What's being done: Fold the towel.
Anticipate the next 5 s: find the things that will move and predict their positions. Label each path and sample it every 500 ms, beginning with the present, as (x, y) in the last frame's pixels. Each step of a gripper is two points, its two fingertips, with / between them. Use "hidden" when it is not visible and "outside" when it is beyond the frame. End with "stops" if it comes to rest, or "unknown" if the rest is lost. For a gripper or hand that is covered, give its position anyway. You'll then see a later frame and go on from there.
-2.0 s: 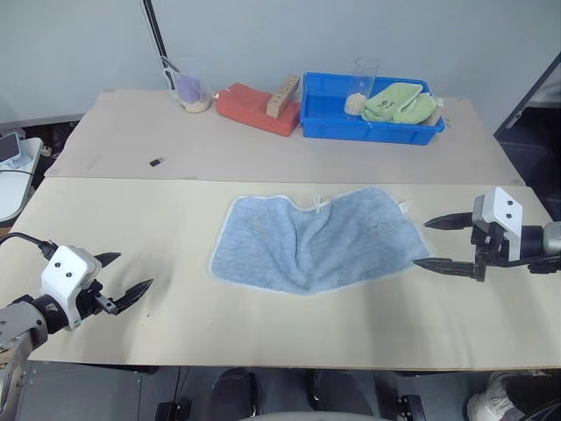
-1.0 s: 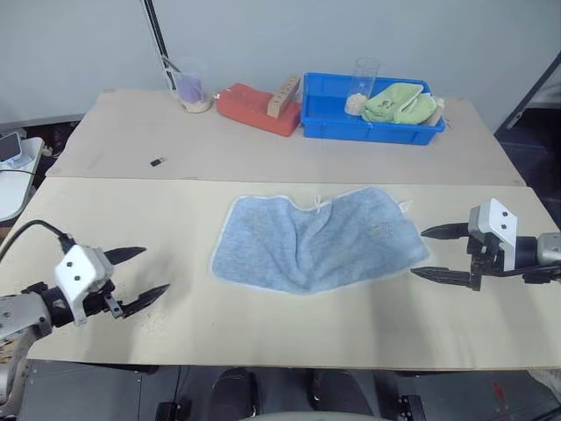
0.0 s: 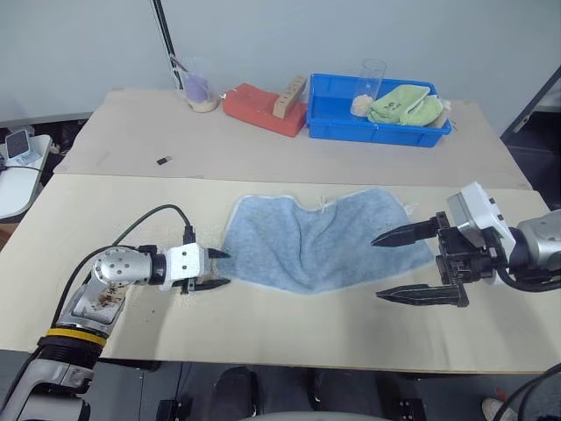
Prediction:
light blue towel: (323, 243) (316, 240) (311, 239) (305, 232) (298, 195) (293, 196) (286, 255) (286, 247) (286, 240) stops
left gripper: (231, 256)/(231, 281) (223, 271)/(223, 275) (214, 276)/(214, 279) (205, 251)/(205, 254) (182, 179)/(182, 182) (164, 195)/(164, 199) (168, 284)/(171, 291) (170, 243)/(180, 258) (173, 201)/(189, 225) (216, 202)/(226, 239) (267, 233)/(267, 281)
right gripper: (370, 244)/(376, 295) (408, 243)/(406, 285) (405, 248)/(403, 271) (410, 239)/(408, 243) (422, 177)/(422, 179) (429, 193)/(428, 197) (417, 277)/(413, 286) (419, 247)/(409, 263) (421, 217)/(406, 240) (421, 217)/(397, 236) (408, 237)/(388, 243)

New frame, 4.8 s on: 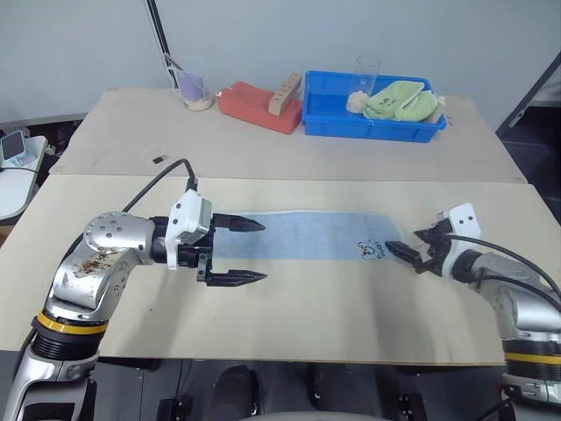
light blue towel: (286, 237) (286, 237) (301, 239) (309, 241) (308, 242) (307, 242) (306, 243) (318, 240) (340, 239) (344, 241) (345, 244)
left gripper: (266, 228)/(267, 275) (268, 239)/(267, 290) (268, 230)/(268, 283) (265, 227)/(266, 280) (249, 237)/(260, 267) (233, 247)/(253, 253) (228, 253)/(245, 246) (255, 223)/(257, 226) (351, 236)/(351, 239) (364, 226)/(381, 253) (299, 225)/(308, 270)
right gripper: (414, 232)/(385, 243) (399, 243)/(392, 244) (374, 233)/(370, 235) (337, 235)/(335, 237) (331, 225)/(329, 240) (326, 214)/(322, 244) (323, 205)/(319, 246) (364, 202)/(357, 243) (414, 215)/(398, 256) (422, 206)/(400, 243) (397, 211)/(372, 235)

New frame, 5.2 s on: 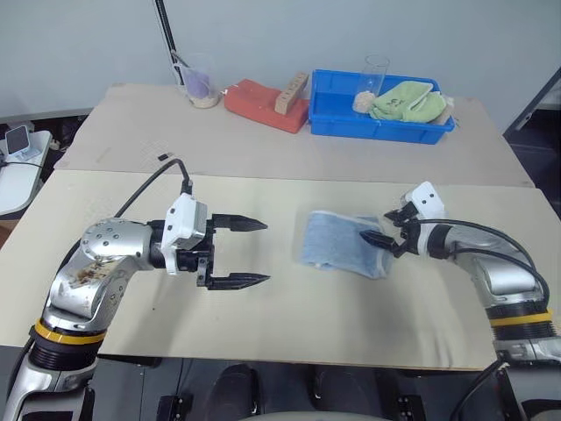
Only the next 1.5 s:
light blue towel: (346, 245) (342, 242) (393, 196) (387, 198)
left gripper: (268, 227)/(270, 277) (255, 217)/(264, 270) (252, 213)/(261, 268) (229, 205)/(245, 250)
right gripper: (384, 215)/(359, 233) (358, 228)/(352, 229) (415, 188)/(411, 186) (437, 172)/(402, 178)

